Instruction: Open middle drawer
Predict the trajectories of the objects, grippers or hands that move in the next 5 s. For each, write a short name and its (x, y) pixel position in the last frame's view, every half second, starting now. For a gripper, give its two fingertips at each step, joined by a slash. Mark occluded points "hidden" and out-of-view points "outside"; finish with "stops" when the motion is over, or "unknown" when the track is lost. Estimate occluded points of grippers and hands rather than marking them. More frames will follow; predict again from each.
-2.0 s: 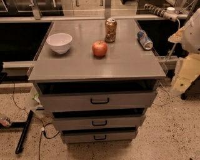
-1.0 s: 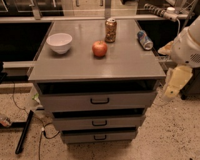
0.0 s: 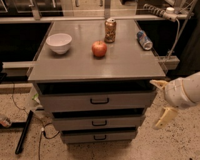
robot gripper: (150, 82)/(155, 128) (147, 91)/(149, 136) (144, 94)/(144, 138) (137, 102)/(136, 142) (135, 107)/(133, 144) (135, 109)/(132, 145) (135, 111)/(131, 146) (131, 110)/(128, 144) (127, 108)/(125, 141) (127, 109)/(124, 139) (127, 109)/(123, 137)

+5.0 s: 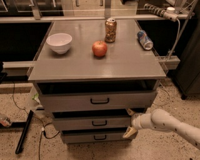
gray drawer with black handle: (99, 121) (99, 121) (99, 121) (99, 121) (99, 123) (99, 124) (99, 125) (99, 125) (99, 127) (99, 130) (99, 133)
robot gripper: (127, 109)/(123, 137) (125, 109)/(122, 133) (123, 110)/(121, 129) (121, 111)/(121, 126) (122, 114)/(121, 127) (122, 117)/(121, 128) (122, 118)/(122, 128) (122, 118)/(122, 129) (123, 120)/(122, 132) (123, 123)/(123, 136) (123, 131)/(123, 142)

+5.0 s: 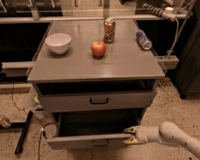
gray drawer with black handle: (99, 133) (100, 134) (100, 135) (100, 135) (100, 135) (99, 136) (99, 138) stops
robot gripper: (123, 131)/(123, 142) (124, 133)/(124, 144) (124, 134)/(125, 144) (125, 133)/(125, 144) (126, 131)/(126, 146) (127, 131)/(128, 154) (126, 139)/(127, 151) (126, 140)/(127, 152) (127, 142)/(127, 153) (127, 142)/(127, 153) (127, 139)/(127, 153)

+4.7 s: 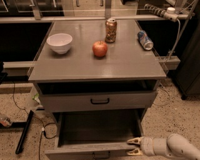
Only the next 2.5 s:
gray drawer with black handle: (100, 139) (100, 139) (100, 141) (100, 144) stops
robot gripper: (127, 142)/(127, 153) (127, 138)/(127, 153) (129, 141)/(129, 155) (131, 148)/(131, 159) stops

